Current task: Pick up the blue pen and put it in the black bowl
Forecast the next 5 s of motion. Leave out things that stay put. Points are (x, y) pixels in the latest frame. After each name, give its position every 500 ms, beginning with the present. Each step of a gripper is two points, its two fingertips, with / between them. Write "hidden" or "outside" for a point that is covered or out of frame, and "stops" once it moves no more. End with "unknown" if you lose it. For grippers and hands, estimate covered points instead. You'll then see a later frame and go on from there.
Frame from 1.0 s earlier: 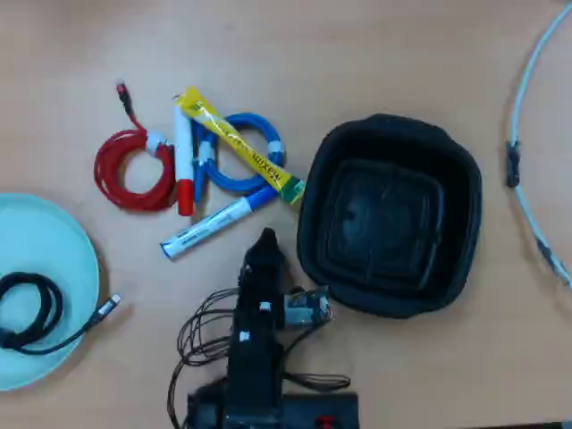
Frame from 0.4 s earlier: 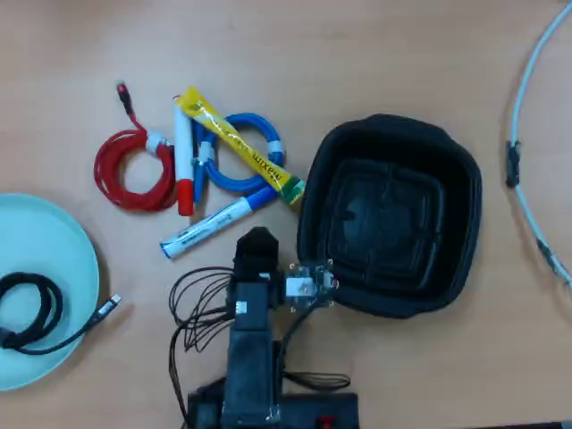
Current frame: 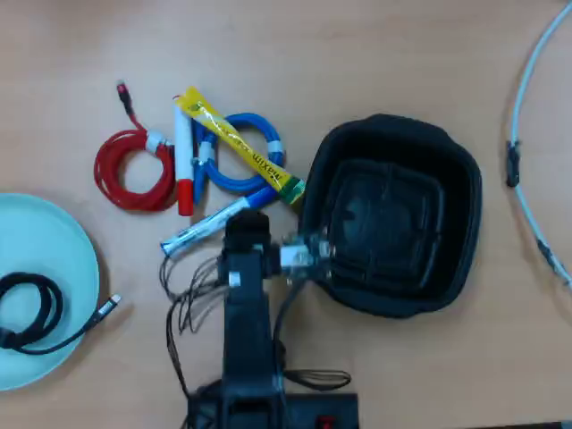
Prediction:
blue-capped white pen: (220, 223) (220, 223) (220, 223) (221, 224) (220, 221) (217, 214) (215, 210) (214, 208) (212, 211) (209, 212) (235, 203)
yellow coffee sachet: (240, 146) (240, 146) (240, 146) (240, 146) (240, 145) (241, 143) (244, 137) (246, 133) stops
black robot gripper: (248, 215)/(248, 225) (222, 190)/(226, 214) (205, 190)/(214, 228) (204, 194)/(215, 238) (204, 196)/(214, 233) (205, 197)/(212, 224) (206, 199)/(212, 220) (206, 201)/(211, 218) (205, 203)/(209, 220) (203, 205)/(207, 222) (232, 195)/(233, 212)

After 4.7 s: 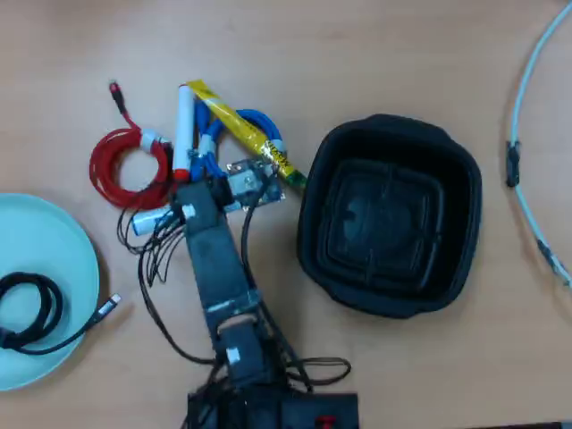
blue-capped white pen: (206, 210) (254, 198) (303, 198) (340, 207) (356, 205) (367, 211) (376, 221) (378, 222) (376, 226) (370, 232) (367, 233)
black robot gripper: (200, 203)/(205, 220) (253, 190)/(253, 207) (305, 190)/(300, 206) (343, 198)/(334, 213) (358, 196)/(349, 211) (369, 203)/(360, 217) (379, 209)/(367, 225) (383, 208)/(364, 231) (366, 196)/(348, 222) (306, 190)/(299, 209) (269, 213)/(268, 223)

